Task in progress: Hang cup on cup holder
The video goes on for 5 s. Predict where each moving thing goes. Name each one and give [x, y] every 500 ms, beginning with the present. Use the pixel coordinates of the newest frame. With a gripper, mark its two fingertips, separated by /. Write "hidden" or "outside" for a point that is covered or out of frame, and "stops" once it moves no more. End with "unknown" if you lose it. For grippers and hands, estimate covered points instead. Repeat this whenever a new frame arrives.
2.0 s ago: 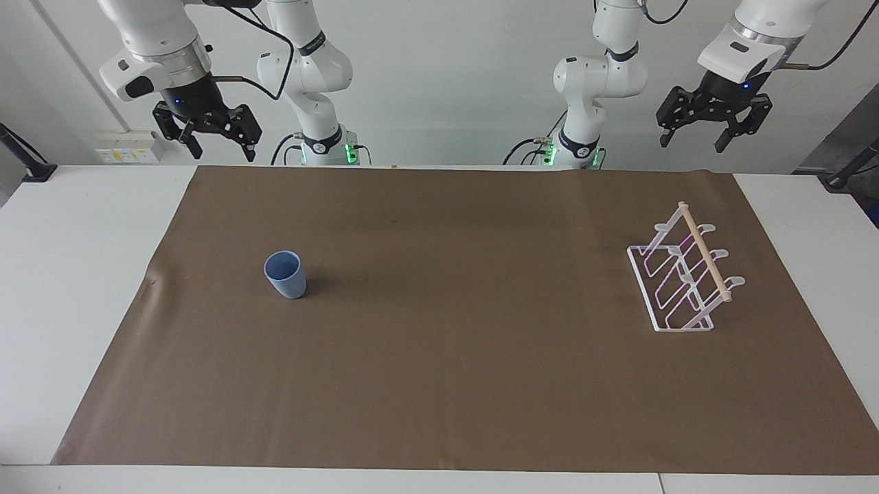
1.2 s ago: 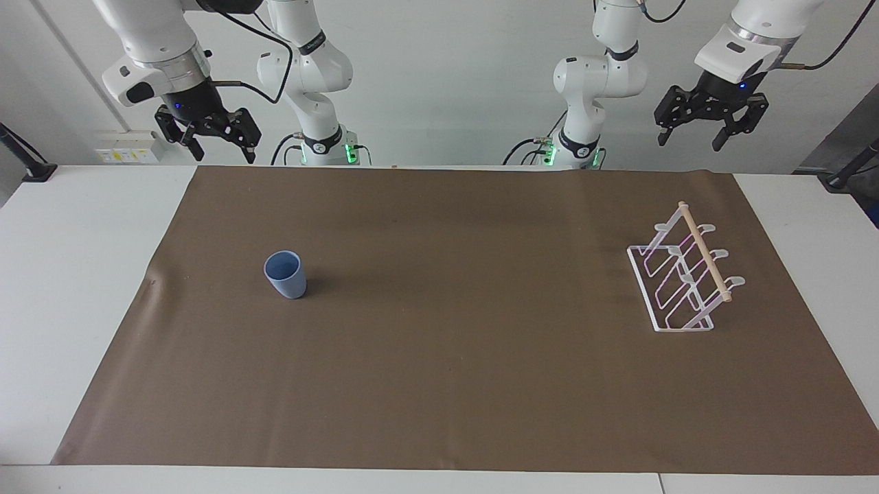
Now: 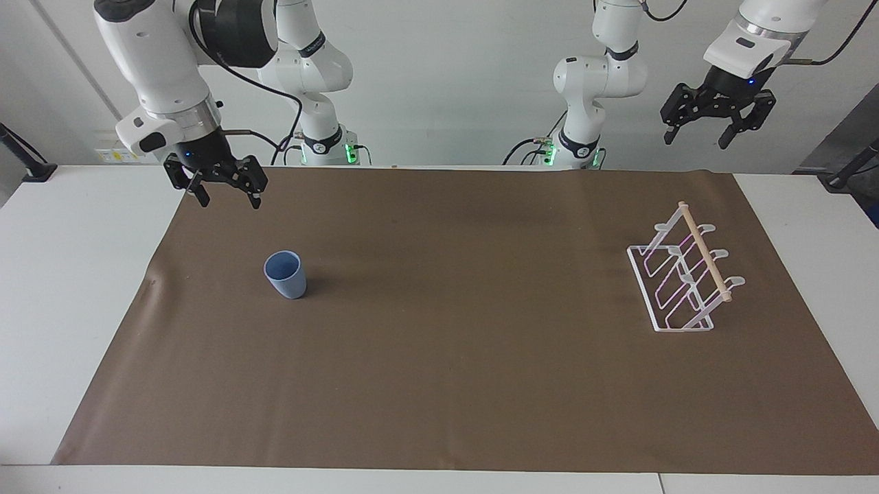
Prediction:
blue cup: [286, 274] [286, 274] [286, 274] [286, 274] [286, 274] [287, 270] [297, 254] [334, 228] [381, 196] [436, 177] [467, 165]
robot's left gripper: [671, 140]/[722, 144] [686, 139]/[736, 141] [687, 141]/[738, 142] [680, 145]/[727, 141] [676, 145]/[722, 140] [672, 145]/[718, 140] [672, 145]/[718, 140] [668, 145]/[714, 140] [644, 146]/[676, 134] [593, 143]/[608, 123] [552, 150]/[549, 123]
robot's right gripper: [208, 203]/[255, 205] [231, 261]/[275, 255] [244, 276]/[285, 270] [244, 274]/[285, 267] [244, 273]/[279, 263] [268, 270]/[271, 269] [273, 256]/[275, 256] [305, 235]/[307, 234] [359, 206]/[360, 204] [409, 188]/[410, 187] [447, 178]/[448, 176]

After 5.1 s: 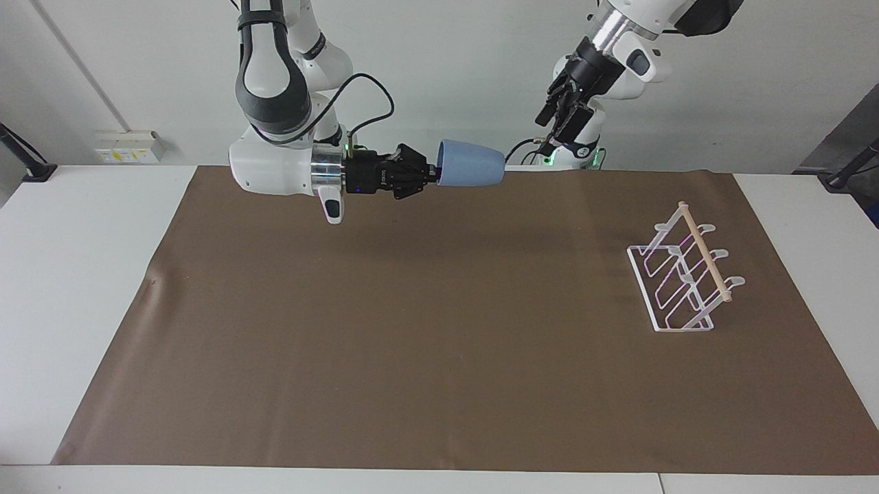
blue cup: [471, 163] [477, 155] [477, 155] [475, 155] [473, 155] [466, 152] [471, 155] [507, 172] [561, 189] [618, 201] [653, 225]
robot's left gripper: [544, 152]/[539, 124] [516, 157]/[502, 125] [494, 165]/[477, 133] [489, 174]/[474, 146] [487, 173]/[473, 147] [478, 170]/[467, 144] [480, 171]/[468, 145] [521, 190]/[508, 165] [577, 206]/[574, 181] [634, 213]/[635, 188] [666, 238]/[669, 210]
robot's right gripper: [450, 176]/[450, 174] [457, 167]/[457, 166] [456, 168]/[456, 166] [456, 168]/[456, 166] [454, 168]/[455, 166] [452, 173]/[454, 162] [432, 196]/[444, 169] [397, 214]/[416, 188] [328, 238]/[362, 219] [274, 245]/[316, 236] [239, 211]/[287, 208]

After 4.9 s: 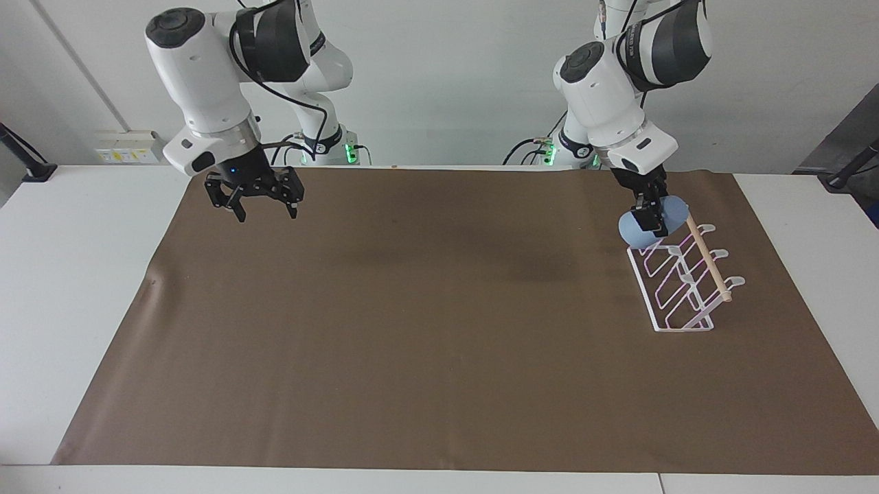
blue cup: [652, 222] [662, 243] [690, 261] [696, 270] [687, 273] [683, 276] [678, 290] stops
robot's left gripper: [665, 235]/[668, 207] [675, 254]/[678, 226] [703, 274]/[711, 247] [704, 280]/[712, 255] [696, 284]/[705, 260] [692, 281]/[701, 258] [688, 281]/[703, 251] [687, 279]/[704, 249] [672, 256]/[695, 223] [642, 208]/[682, 180] [662, 182]/[708, 166]
robot's right gripper: [244, 217]/[292, 214] [213, 179]/[263, 178] [213, 178]/[263, 177] [209, 176]/[259, 176] [209, 176]/[259, 176] [207, 176]/[257, 176] [208, 176]/[257, 176] [207, 177]/[257, 177] [205, 173]/[254, 173] [190, 171]/[238, 174] [194, 172]/[242, 174]

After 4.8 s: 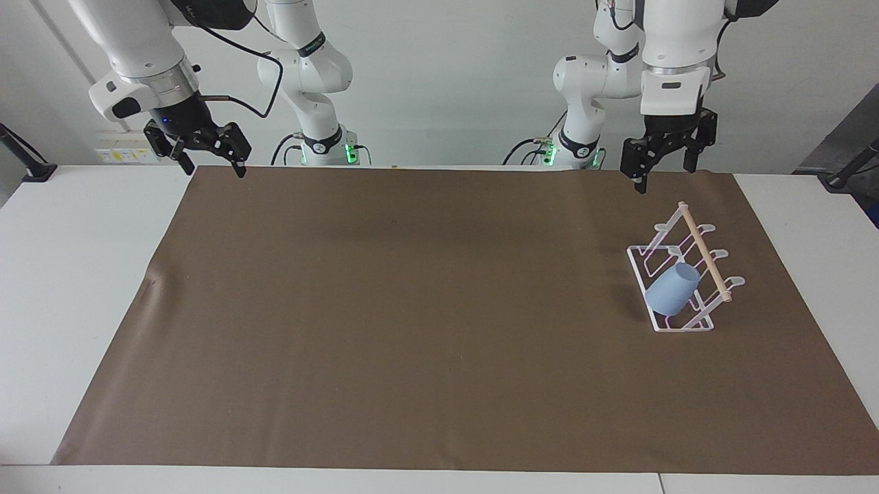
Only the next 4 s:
robot's left gripper: [643, 190]/[688, 170] [658, 174]/[704, 161] [643, 163]/[689, 151] [640, 162]/[686, 151] [633, 159]/[679, 151] [666, 158]/[713, 153] [676, 156]/[723, 152] [690, 151]/[738, 150] [686, 154]/[733, 154]

